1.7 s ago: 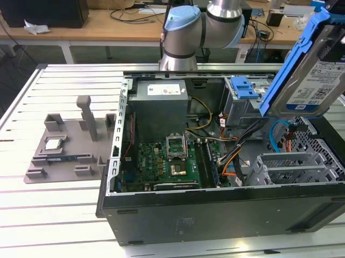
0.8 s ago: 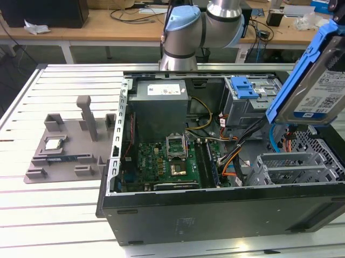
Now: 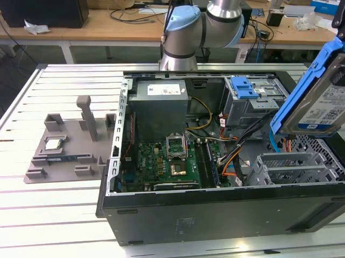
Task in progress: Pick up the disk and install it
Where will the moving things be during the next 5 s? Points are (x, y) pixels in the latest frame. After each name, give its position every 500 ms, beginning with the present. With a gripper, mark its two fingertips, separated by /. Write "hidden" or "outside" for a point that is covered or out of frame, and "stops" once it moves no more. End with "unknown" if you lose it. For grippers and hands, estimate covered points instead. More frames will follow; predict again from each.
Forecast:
hard disk in blue caddy: (323, 92) (321, 102) (319, 112) (318, 120) (318, 121) (318, 121) (317, 122) (316, 123) (315, 124) (312, 126) (308, 132)
gripper: (327, 76)/(337, 88) (324, 85)/(334, 98) (320, 94)/(330, 107) (319, 104)/(329, 118) (319, 105)/(329, 118) (319, 105)/(329, 119) (319, 105)/(329, 119) (319, 107)/(328, 121) (316, 108)/(326, 122) (314, 109)/(323, 123) (304, 123)/(313, 136)

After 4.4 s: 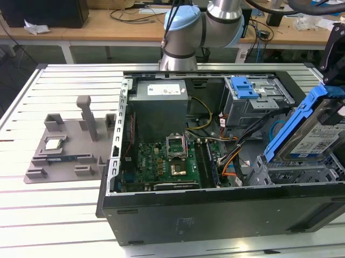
hard disk in blue caddy: (313, 125) (309, 131) (305, 136) (301, 141) (294, 151) (285, 168) stops
gripper: (315, 109)/(324, 123) (305, 122)/(313, 135) (301, 127)/(310, 140) (298, 131)/(306, 144) (298, 131)/(307, 145) (297, 129)/(307, 146) (294, 128)/(298, 135) (301, 132)/(301, 132) (310, 133)/(310, 134) (314, 133)/(315, 134) (316, 134)/(316, 134)

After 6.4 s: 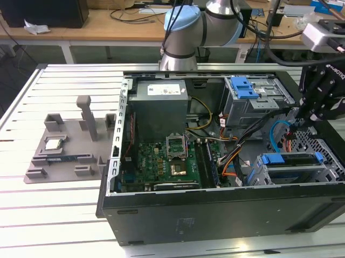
power cable with black connector: (293, 134) (293, 135) (292, 135) (292, 135) (292, 135) (292, 136) (293, 137) (294, 142) (295, 145) stops
gripper: (299, 118)/(304, 126) (300, 122)/(305, 129) (299, 124)/(304, 131) (298, 125)/(304, 132) (299, 126)/(304, 133) (300, 128)/(302, 131) (303, 132)/(305, 135) (304, 138)/(306, 141) (306, 145)/(308, 148) (305, 146)/(307, 149) (304, 148)/(306, 151)

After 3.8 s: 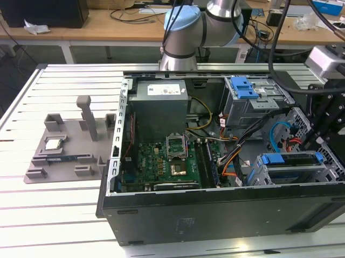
gripper: (307, 144)/(309, 147) (305, 146)/(307, 149) (304, 147)/(306, 150) (304, 148)/(306, 151) stops

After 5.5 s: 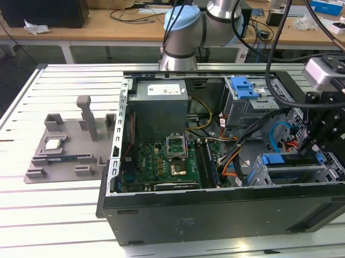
gripper: (303, 151)/(305, 154) (302, 151)/(304, 154) (302, 151)/(304, 154) (302, 150)/(305, 156) (306, 143)/(310, 149) (315, 137)/(315, 137) (315, 136)/(316, 136) (312, 131)/(320, 142) (304, 127)/(312, 138) (294, 127)/(301, 138) (294, 128)/(301, 138)

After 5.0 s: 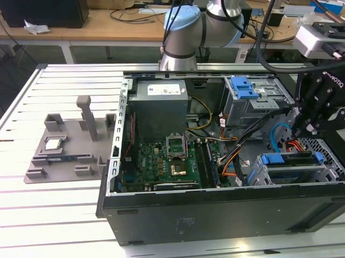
blue SATA data cable: (281, 135) (281, 135) (282, 137) (282, 138) (284, 142) stops
gripper: (294, 128)/(301, 138) (297, 132)/(297, 133) (298, 135)/(298, 136) (299, 141)/(299, 141) (302, 150)/(302, 150) (301, 153)/(301, 153) (301, 155)/(301, 155) (300, 154)/(300, 154) (298, 152)/(298, 152) stops

